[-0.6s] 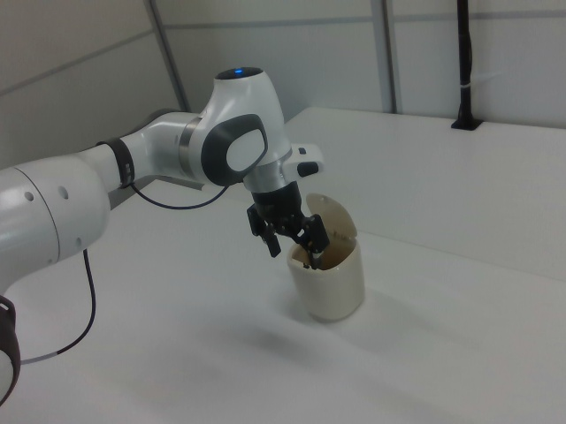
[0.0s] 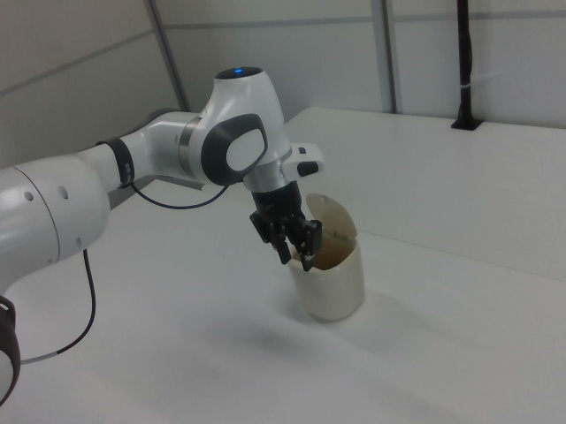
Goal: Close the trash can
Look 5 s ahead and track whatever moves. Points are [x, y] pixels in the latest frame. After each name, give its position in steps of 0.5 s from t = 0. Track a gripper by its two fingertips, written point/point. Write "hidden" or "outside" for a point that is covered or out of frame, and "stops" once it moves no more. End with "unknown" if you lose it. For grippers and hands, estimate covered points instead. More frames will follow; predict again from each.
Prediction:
white trash can lid: [332, 216] [332, 216] [332, 216] [332, 216] [332, 216] [329, 221] [324, 233] [324, 246] stops
gripper: [311, 268]/[288, 261] [300, 268]/[298, 267] [306, 245]/[306, 245] [320, 184]/[319, 184] [334, 185]/[333, 185] [328, 202]/[327, 202] [316, 231]/[316, 231] [312, 258]/[312, 258] [314, 258]/[313, 258] [313, 242]/[313, 242] [317, 262]/[300, 258]

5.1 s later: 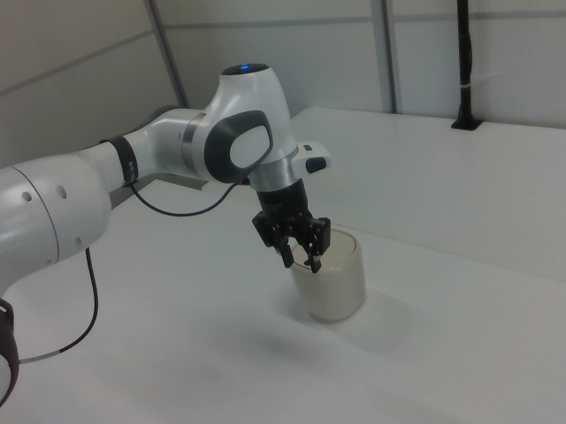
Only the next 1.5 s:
gripper: [317, 269]/[294, 265] [321, 264]/[279, 259] [319, 268]/[277, 262] unknown

